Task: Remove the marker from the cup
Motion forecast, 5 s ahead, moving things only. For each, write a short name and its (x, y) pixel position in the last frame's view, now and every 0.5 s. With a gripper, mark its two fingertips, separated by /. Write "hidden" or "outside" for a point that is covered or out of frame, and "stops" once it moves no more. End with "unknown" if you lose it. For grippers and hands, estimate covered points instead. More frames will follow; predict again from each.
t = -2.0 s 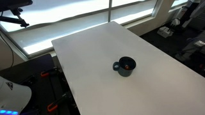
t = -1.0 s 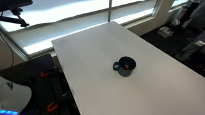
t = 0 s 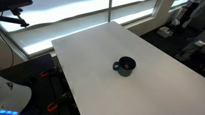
gripper: outside outside (115, 5)/outside (132, 17)/(119, 1) (133, 18)/(120, 2) (134, 38)/(123, 22) (132, 45)/(123, 28) (131, 50)/(123, 34) (132, 61)/(125, 46) (131, 64)/(124, 48) (126, 70)/(121, 54)

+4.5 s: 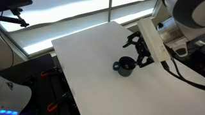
gripper: (131, 64)/(124, 49) (126, 70)/(121, 54) (128, 72)/(123, 56) (132, 73)/(126, 57) (131, 73)/(125, 58) (129, 74)/(124, 59) (129, 75)/(124, 60) (131, 76)/(125, 62) (127, 73)/(125, 67) (126, 70)/(126, 70) (129, 73)/(125, 64)

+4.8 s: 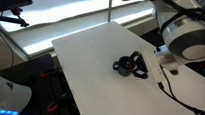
gripper: (127, 72)/(125, 67) (132, 75)/(127, 61) (133, 75)/(127, 61) (130, 72)/(127, 65) (129, 72)/(127, 66) (128, 69)/(128, 69) (130, 73)/(127, 66) (136, 77)/(129, 62) (137, 77)/(130, 62) (136, 77)/(129, 63) (138, 78)/(131, 63)

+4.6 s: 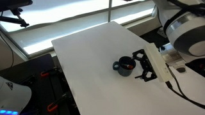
marker with orange-red cap: (128, 66) (128, 67) (128, 67) (127, 67) (124, 67) stops
gripper: (136, 77)/(129, 63) (138, 78)/(131, 63) (135, 75)/(131, 66) (134, 73)/(131, 68) (134, 70)/(134, 70) (136, 73)/(132, 65) (137, 72)/(130, 59) (131, 69)/(125, 55) (127, 68)/(121, 54) (126, 73)/(120, 58) (126, 73)/(121, 58)

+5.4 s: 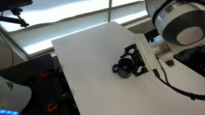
gripper: (127, 73)/(121, 59) (130, 72)/(124, 58) (131, 74)/(125, 60) (132, 76)/(128, 65) (131, 75)/(129, 70) (134, 75)/(128, 62) (135, 73)/(129, 60) (138, 70)/(131, 56) (133, 69)/(128, 57) (131, 70)/(125, 58) (128, 70)/(124, 60)

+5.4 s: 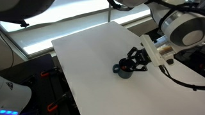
marker with orange-red cap: (125, 67) (124, 67) (123, 67) (124, 67) (127, 67) (129, 69) (130, 69) (130, 69) (131, 70) (133, 71) (135, 71)
dark teal mug: (125, 68) (125, 68) (124, 69) (124, 70) (126, 72) (127, 73) (127, 73) (128, 74) (129, 74) (130, 74) (131, 75)
gripper: (126, 69)/(124, 63) (126, 69)/(124, 64) (124, 68)/(124, 67) (125, 69)/(125, 69) (126, 73)/(123, 65) (130, 75)/(124, 61) (130, 74)/(125, 62) (132, 74)/(126, 62) (138, 75)/(131, 61) (137, 75)/(131, 64) (134, 71)/(132, 69)

